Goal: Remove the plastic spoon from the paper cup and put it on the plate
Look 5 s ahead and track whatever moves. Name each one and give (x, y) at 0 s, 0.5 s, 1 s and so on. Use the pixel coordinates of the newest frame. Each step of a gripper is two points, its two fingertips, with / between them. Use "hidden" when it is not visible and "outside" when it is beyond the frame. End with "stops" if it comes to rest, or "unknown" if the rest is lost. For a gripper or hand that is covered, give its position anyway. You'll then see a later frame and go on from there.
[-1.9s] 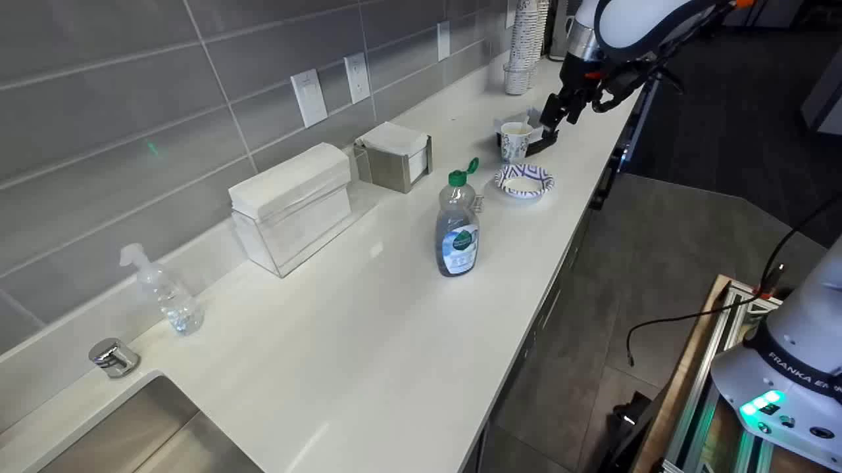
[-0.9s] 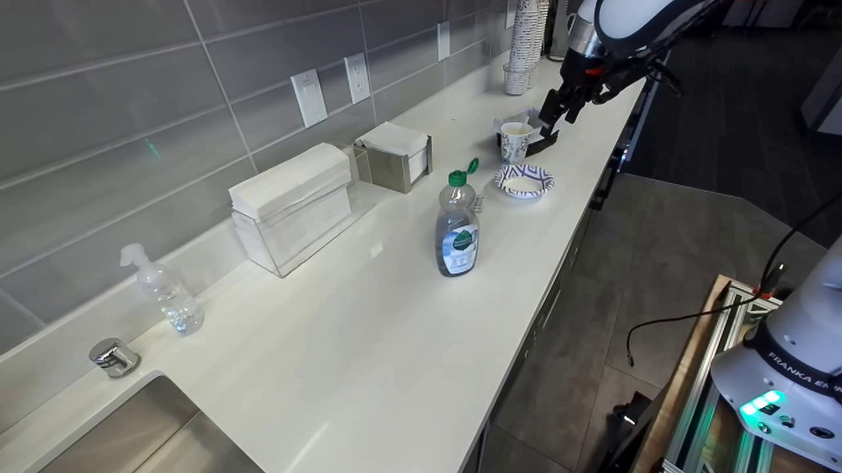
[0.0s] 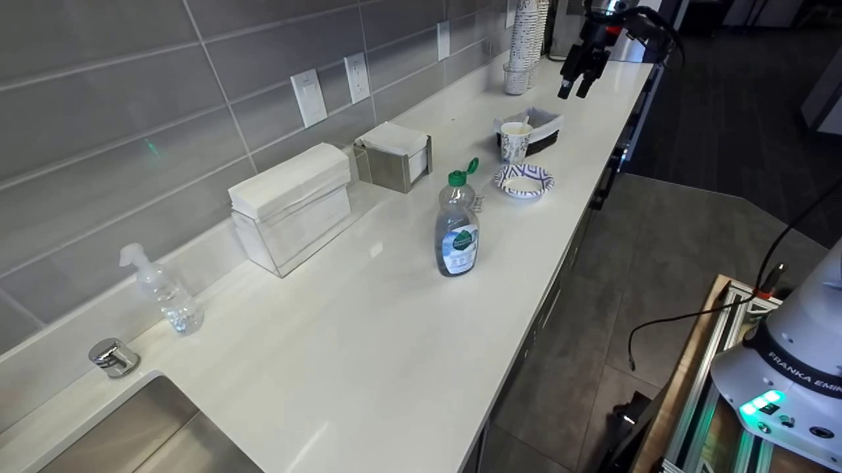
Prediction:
gripper: (580, 97)/(564, 99) (565, 100)/(553, 103) (563, 99)/(551, 101) (558, 104)/(550, 106) (543, 110)/(536, 111) (533, 115)/(528, 115) stops

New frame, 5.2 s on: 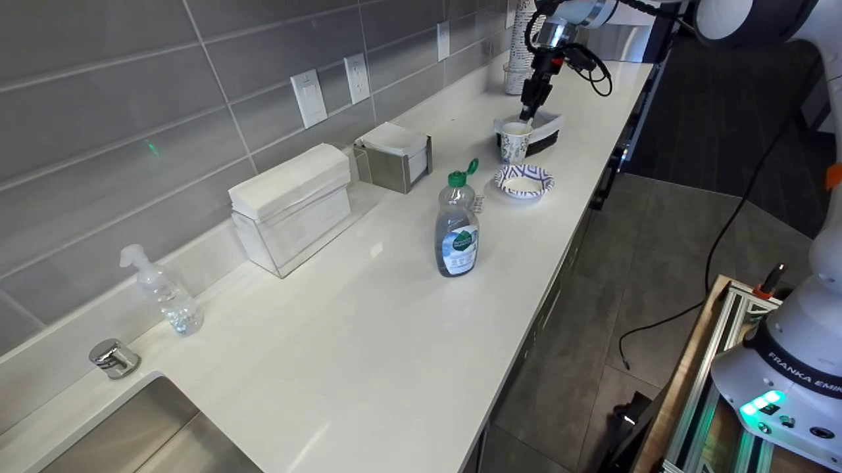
white plastic spoon: (521, 134) (521, 134) (521, 134) (519, 135) (520, 129) (531, 117) (542, 104) (549, 94) (543, 97) (538, 102) (538, 117)
gripper: (530, 120)/(525, 120) (530, 122)/(525, 122) (529, 123)/(525, 123) (527, 123)/(526, 123) (526, 117)/(525, 117) (533, 99)/(532, 99) (554, 78)/(553, 78) (572, 62)/(571, 62) (554, 64)/(553, 64) (547, 68)/(547, 68) (545, 86)/(544, 87)

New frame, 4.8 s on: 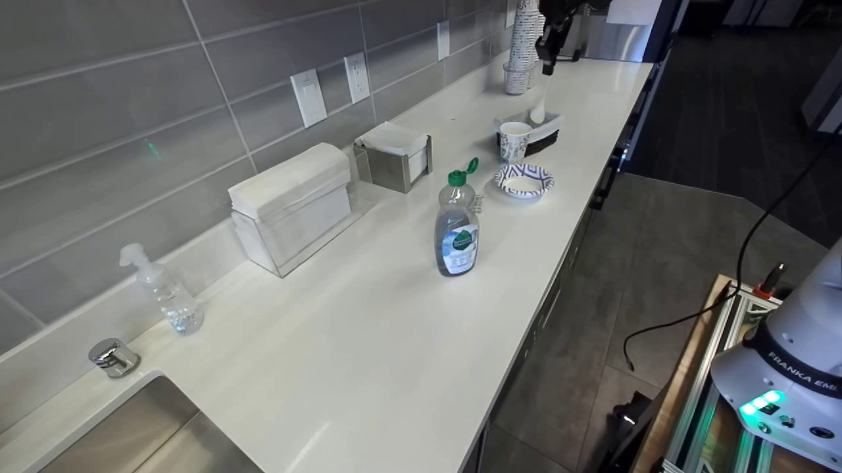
white plastic spoon: (541, 102) (535, 137) (554, 160) (560, 164) (541, 163) (526, 171) (523, 173) (520, 175) (517, 177) stops
gripper: (549, 72)/(549, 72) (536, 108)/(536, 109) (552, 132)/(551, 133) (557, 134)/(556, 135) (533, 131)/(532, 132) (520, 145)/(519, 146) (514, 150)/(513, 151) (521, 144)/(508, 155) (524, 140)/(501, 161) (518, 148)/(496, 168) (509, 135)/(484, 158)

